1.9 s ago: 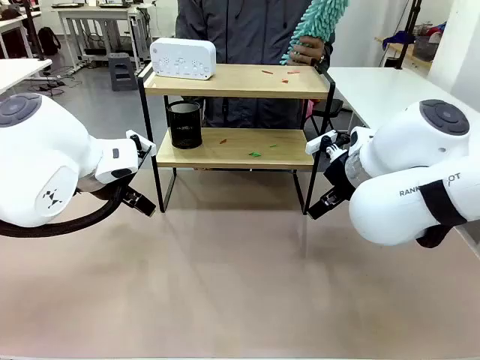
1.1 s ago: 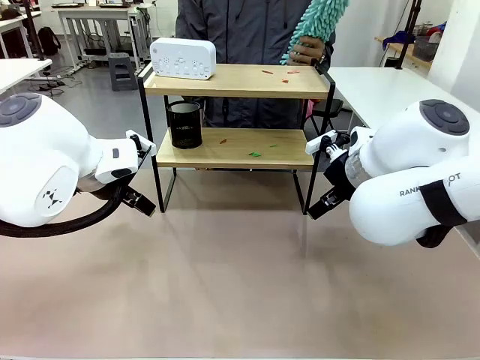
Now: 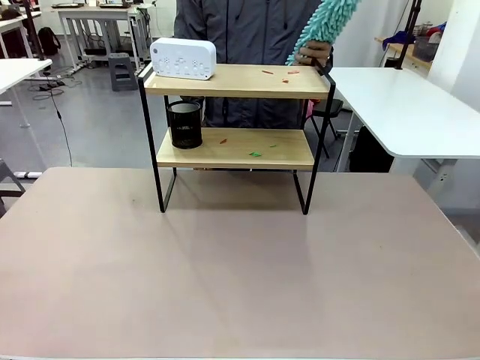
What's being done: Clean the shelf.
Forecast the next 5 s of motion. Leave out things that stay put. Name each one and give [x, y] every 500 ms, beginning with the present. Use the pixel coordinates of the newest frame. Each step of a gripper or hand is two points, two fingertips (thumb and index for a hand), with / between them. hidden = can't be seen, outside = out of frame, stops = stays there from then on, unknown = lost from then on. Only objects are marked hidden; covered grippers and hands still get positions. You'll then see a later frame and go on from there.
turquoise microfiber duster: [335, 11] [369, 43] [374, 66] [379, 89] [382, 107] [379, 106] [375, 106] [374, 105] [376, 105] [377, 105] [404, 101]
hand on the left: [206, 164]/[202, 173] [207, 164]/[203, 173] [208, 164]/[204, 173] [209, 164]/[205, 173] [210, 164]/[206, 173] [210, 164]/[206, 173] [211, 164]/[207, 173] [213, 164]/[210, 173] [217, 163]/[213, 173] [222, 162]/[219, 172] [218, 162]/[215, 172]
hand on the right: [315, 39]/[307, 43] [337, 63]/[330, 68] [346, 70]/[337, 76] [355, 77]/[344, 84] [361, 82]/[349, 90] [360, 82]/[348, 89] [359, 82]/[347, 90] [360, 83]/[348, 90] [363, 83]/[351, 90] [367, 84]/[355, 91] [346, 106]/[337, 116]
robot's right gripper: outside outside outside outside outside [414, 147]/[405, 105] [387, 136]/[385, 93] [393, 126]/[396, 89] [388, 124]/[390, 98] [386, 118]/[386, 112] [398, 117]/[398, 112]

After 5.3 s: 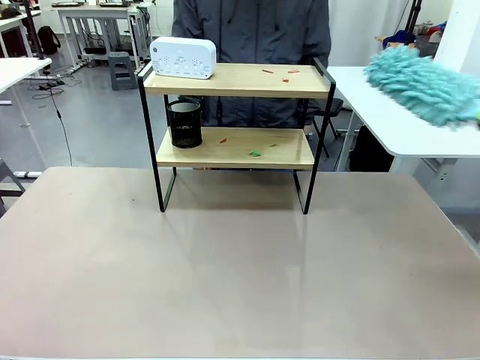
turquoise microfiber duster: [444, 94] [469, 121] [464, 115] [465, 115] [467, 108] [452, 72] [410, 40] [374, 53] [355, 55] [337, 58] [322, 60]
white rectangular device: [183, 58] [183, 58] [183, 58] [190, 39] [200, 12] [208, 4] [217, 6] [225, 3] [239, 2] [253, 2] [257, 2]
hand on the left: [206, 162]/[203, 172] [189, 151]/[185, 162] [151, 89]/[135, 91] [152, 33]/[144, 31] [184, 9]/[194, 8] [199, 13]/[219, 10] [208, 14]/[228, 14] [216, 9]/[236, 10] [230, 7]/[250, 8] [243, 5]/[263, 7] [248, 4]/[267, 7]
hand on the right: [310, 137]/[305, 154] [291, 153]/[294, 165] [289, 152]/[292, 164] [287, 150]/[290, 162] [286, 148]/[289, 161] [287, 150]/[290, 163] [290, 155]/[293, 167] [293, 158]/[296, 170] [298, 159]/[300, 171] [303, 161]/[305, 172] [304, 161]/[306, 172]
robot's right gripper: [473, 124]/[473, 118] outside outside outside outside outside [401, 78]/[395, 77] [403, 81]/[397, 80] [372, 77]/[366, 77] [353, 69]/[347, 68] [340, 76]/[334, 74]

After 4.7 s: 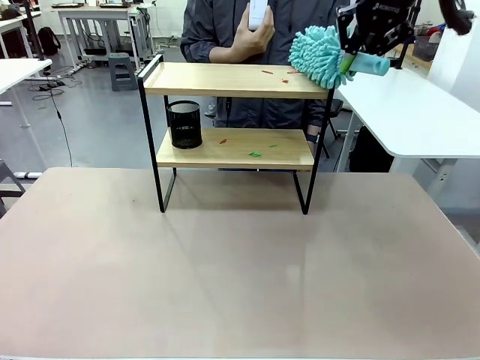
turquoise microfiber duster: [330, 58] [314, 62] [292, 73] [297, 79] [328, 52] [372, 76] [417, 99] [452, 118] [452, 118] [452, 121] [437, 144]
white rectangular device: [258, 2] [256, 2] [256, 2] [258, 3] [259, 3] [235, 21] [211, 40] [191, 55] [189, 57] stops
black mesh pen holder: [185, 124] [185, 124] [185, 124] [185, 124] [185, 124] [185, 124] [185, 124] [185, 124] [185, 123] [208, 83] [234, 13]
thin red scrap: [267, 72] [259, 74] [222, 115] [198, 252] [193, 254] stops
pinkish red scrap: [293, 72] [274, 76] [239, 114] [234, 233] stops
small red scrap: [285, 81] [279, 83] [250, 116] [226, 217] stops
hand on the left: [249, 4]/[269, 6] [247, 5]/[267, 8] [247, 6]/[267, 9] [249, 5]/[269, 9] [250, 4]/[270, 8] [232, 15]/[236, 17] [215, 26]/[202, 25] [201, 44]/[174, 43] [203, 93]/[169, 98] [219, 81]/[195, 87] [223, 4]/[231, 5]
hand on the right: [305, 161]/[307, 172] [304, 161]/[306, 172] [303, 161]/[306, 172] [305, 160]/[307, 171] [306, 160]/[308, 171] [306, 160]/[309, 171] [307, 160]/[309, 171] [306, 160]/[309, 171] [304, 160]/[306, 170] [299, 157]/[301, 168] [290, 152]/[293, 164]
robot's right gripper: [349, 73]/[343, 72] [332, 78]/[327, 77] [324, 90]/[320, 89] [367, 97]/[368, 95] [401, 74]/[402, 70] outside outside outside outside outside outside

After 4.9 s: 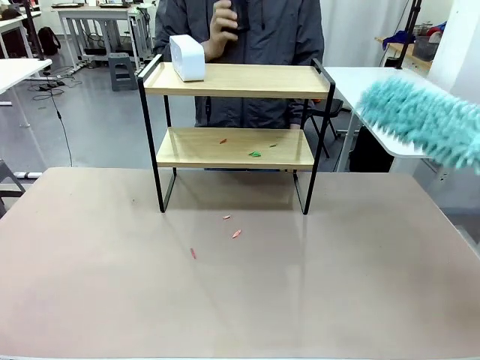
turquoise microfiber duster: [449, 133] [389, 190] [353, 191] [331, 165] [313, 137] [302, 142] [263, 144] [227, 161] [299, 165] [399, 165] [459, 172]
black mesh pen holder: [234, 12] [233, 16] [233, 14] [242, 13] [255, 13] [259, 12] [261, 12] [264, 13] [264, 15] [265, 18] [264, 20]
tapered red scrap: [223, 141] [223, 141] [223, 141] [223, 141] [223, 141] [223, 141] [223, 141] [173, 167] [158, 196] [156, 225] [155, 237]
wide green scrap: [255, 155] [255, 155] hidden hidden [255, 155] [255, 155] [239, 154] [203, 206] [194, 220] stops
thin green scrap: [273, 146] [273, 146] hidden hidden [273, 146] [273, 146] [235, 146] hidden hidden [188, 238] [188, 238]
hand on the left: [223, 2]/[231, 4] [220, 10]/[229, 11] [219, 8]/[227, 8] [229, 7]/[237, 7] [244, 7]/[253, 7] [249, 7]/[258, 7] [252, 7]/[261, 7] [253, 7]/[263, 7] [254, 9]/[264, 9] [254, 12]/[264, 12] [253, 14]/[263, 14]
hand on the right: [291, 152]/[294, 164] [288, 153]/[291, 165] [290, 153]/[293, 165] [295, 156]/[298, 168] [301, 160]/[304, 171] outside outside [306, 160]/[308, 171] stops
robot's right gripper: outside [469, 219]/[467, 219] [372, 207]/[368, 207] [365, 178]/[361, 177] [331, 158]/[326, 156] [318, 167]/[313, 166] [281, 167]/[276, 166] [246, 180]/[241, 180] [328, 194]/[328, 194] [434, 195]/[437, 193] outside

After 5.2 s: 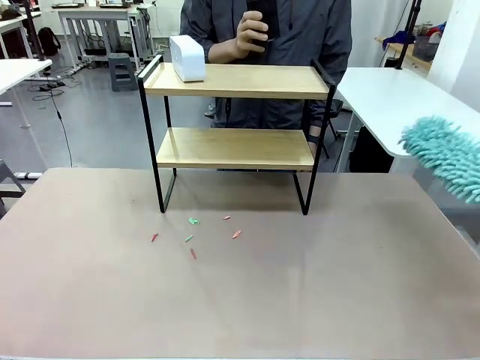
turquoise microfiber duster: [473, 176] [468, 163] [470, 155] [472, 147] [457, 88] [402, 136] [358, 185] [277, 214] [263, 211] [265, 204] [267, 197]
black mesh pen holder: [263, 20] [261, 30] [229, 69] [198, 108] [185, 124] stops
hand on the left: [253, 15]/[263, 15] [252, 25]/[262, 28] [242, 66]/[245, 72] [231, 106]/[228, 115] [213, 157]/[209, 170] [218, 161]/[214, 171] [228, 159]/[223, 170] [227, 159]/[222, 169] outside outside outside
robot's left gripper: outside outside outside outside outside [65, 156]/[105, 173] [27, 126]/[80, 148] [172, 121]/[200, 144] [209, 173]/[226, 189] [193, 195]/[214, 207] [186, 204]/[207, 214]
robot's right gripper: outside outside outside outside outside [466, 216]/[471, 216] [464, 207]/[468, 206] [367, 215]/[369, 215] [350, 209]/[352, 208] [355, 197]/[357, 195] [353, 197]/[355, 195]

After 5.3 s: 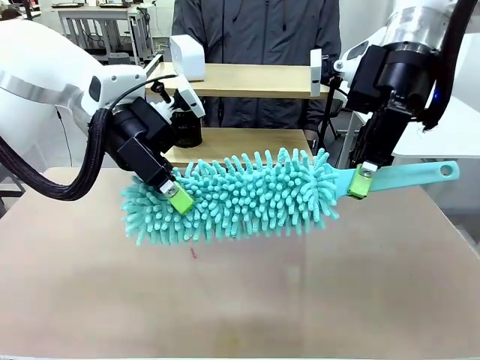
turquoise microfiber duster: [269, 193] [269, 195] [270, 196] [270, 197] [233, 128] [69, 47] [49, 99] [60, 145] [61, 152] [63, 151] [65, 149]
hand on the left: outside outside [205, 160]/[201, 170] [209, 160]/[204, 170] [210, 160]/[205, 170] [211, 160]/[206, 171] [208, 157]/[202, 168] [139, 126]/[125, 135] [109, 120]/[96, 125] [119, 128]/[110, 131] [120, 128]/[111, 130]
robot's left gripper: [198, 215]/[204, 217] [202, 213]/[208, 214] [203, 219]/[207, 220] [199, 219]/[204, 220] [176, 175]/[181, 177] [26, 37]/[34, 42] [26, 105]/[28, 112] [58, 160]/[58, 168] [56, 153]/[57, 161] [54, 146]/[55, 167] [52, 145]/[53, 174]
robot's right gripper: [354, 197]/[355, 195] [353, 196]/[355, 195] [350, 183]/[359, 168] [376, 146]/[381, 112] [425, 189]/[431, 152] [409, 180]/[414, 143] stops

